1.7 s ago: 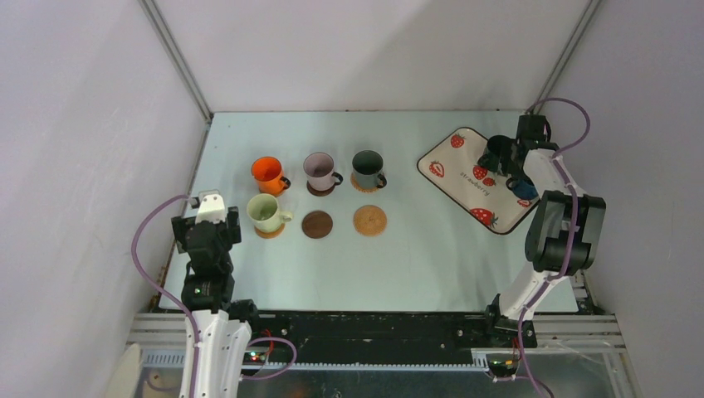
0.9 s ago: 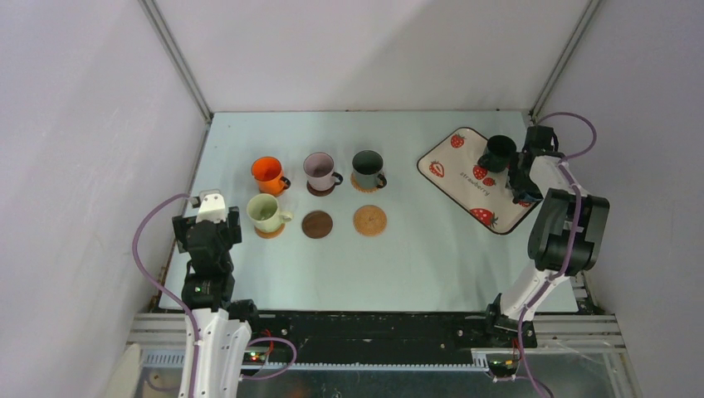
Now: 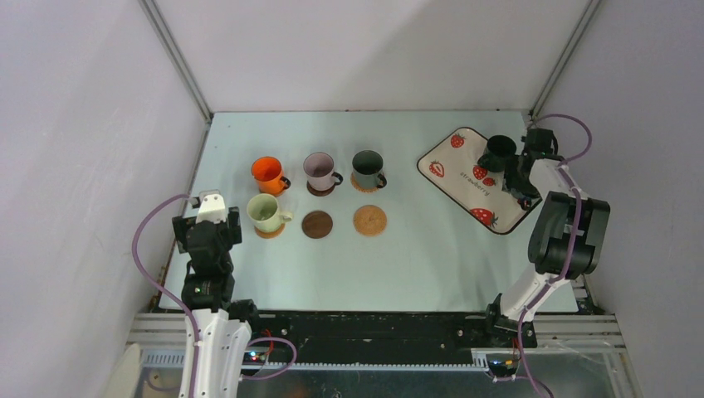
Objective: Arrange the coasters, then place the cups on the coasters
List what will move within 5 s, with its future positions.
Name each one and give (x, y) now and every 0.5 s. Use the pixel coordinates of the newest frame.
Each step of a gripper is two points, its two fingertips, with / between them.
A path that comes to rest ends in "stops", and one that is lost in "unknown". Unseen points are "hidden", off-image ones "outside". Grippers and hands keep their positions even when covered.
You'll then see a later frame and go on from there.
dark blue mug: (524, 186) (524, 186) (524, 185) (525, 184) (526, 183) (526, 183) (524, 180) (523, 176) (523, 169) (519, 147) (383, 166)
right gripper: (506, 186)/(524, 204) (509, 176)/(520, 192) (512, 172)/(519, 188) (515, 172)/(519, 191) (517, 171)/(519, 194) (525, 169)/(531, 193) (527, 169)/(533, 191) (526, 169)/(531, 189) (527, 167)/(531, 186) (524, 153)/(529, 170) (397, 171)/(403, 184)

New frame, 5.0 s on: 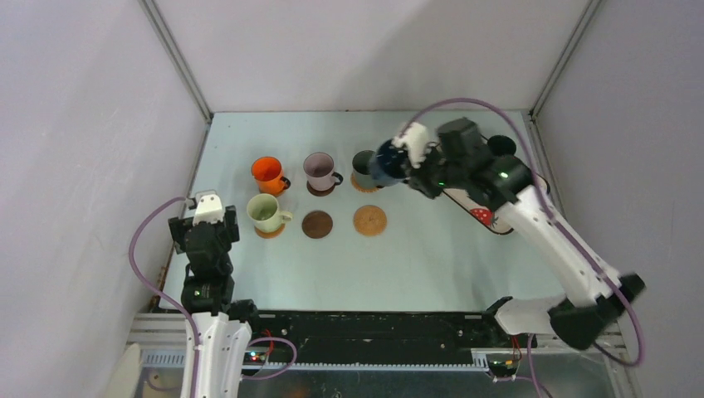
dark blue mug: (388, 163) (338, 192) (305, 210) (309, 214) (314, 220) stops
right gripper: (403, 168)/(408, 181) (349, 192)/(356, 204) (314, 207)/(321, 219) (317, 210)/(327, 222) (320, 215)/(333, 227) (317, 216)/(335, 229) (314, 217)/(337, 232) (342, 206)/(369, 220) (434, 171)/(460, 181) (462, 129)/(501, 128) (457, 113)/(496, 106)

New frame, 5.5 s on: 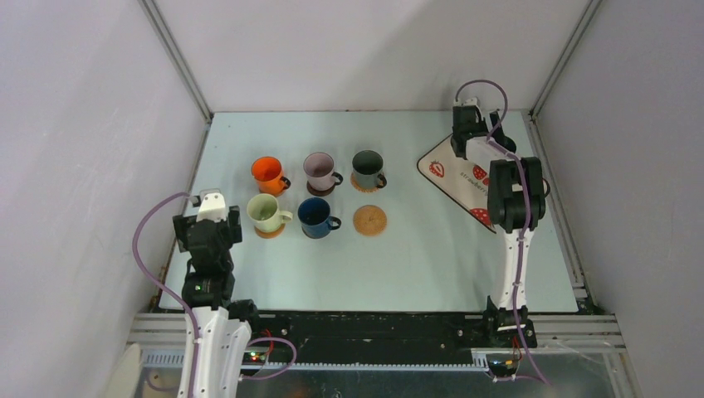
dark green mug: (497, 153) (497, 153) (494, 153) (492, 154) (485, 153) (478, 149) (470, 144) (469, 142) (467, 137) (441, 123) (406, 162)
right gripper: (460, 119)/(494, 112) (471, 130)/(509, 122) (473, 141)/(504, 142) (475, 153)/(498, 162) (472, 162)/(490, 174) (468, 153)/(483, 164) (463, 143)/(476, 153) (462, 146)/(473, 156) (467, 142)/(474, 153) (448, 134)/(456, 146) (418, 170)/(425, 182)

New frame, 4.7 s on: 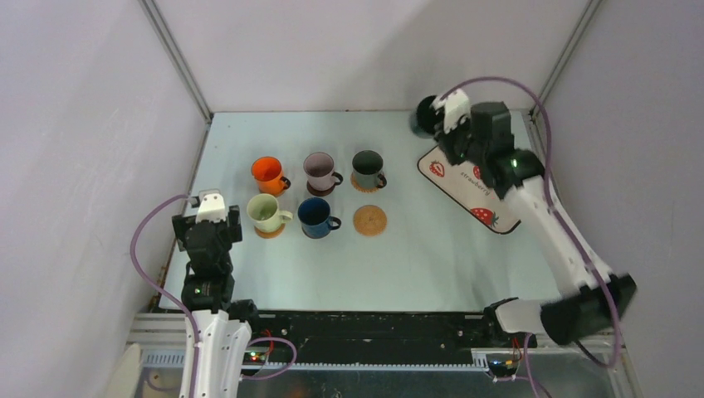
dark green mug: (427, 117) (386, 207) (368, 228) (365, 229) (370, 220) (371, 219) (373, 216) (380, 207) (380, 208) (378, 211) (376, 214)
right gripper: (438, 130)/(445, 143) (398, 210)/(405, 220) (379, 229)/(386, 238) (375, 230)/(384, 238) (380, 222)/(389, 229) (381, 221)/(389, 229) (383, 219)/(391, 226) (391, 210)/(397, 218) (391, 210)/(397, 218) (389, 213)/(395, 222) (386, 217)/(393, 225)

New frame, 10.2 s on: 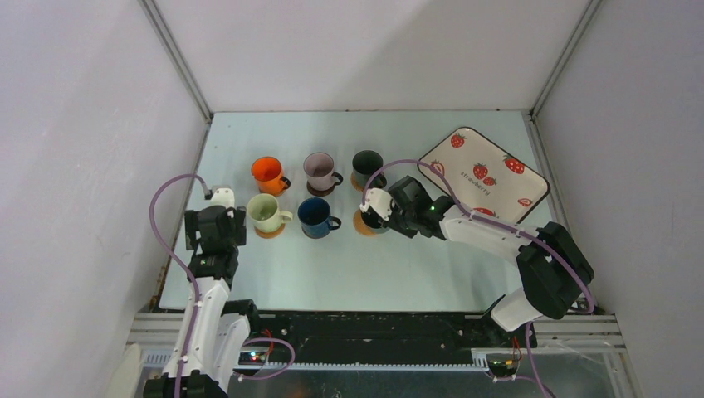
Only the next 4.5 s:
right gripper: (383, 221)/(392, 228) (387, 214)/(395, 222) (387, 211)/(395, 219) (385, 211)/(393, 219) (384, 210)/(392, 220) (384, 208)/(392, 218) (384, 205)/(392, 215) (380, 209)/(388, 218) stops

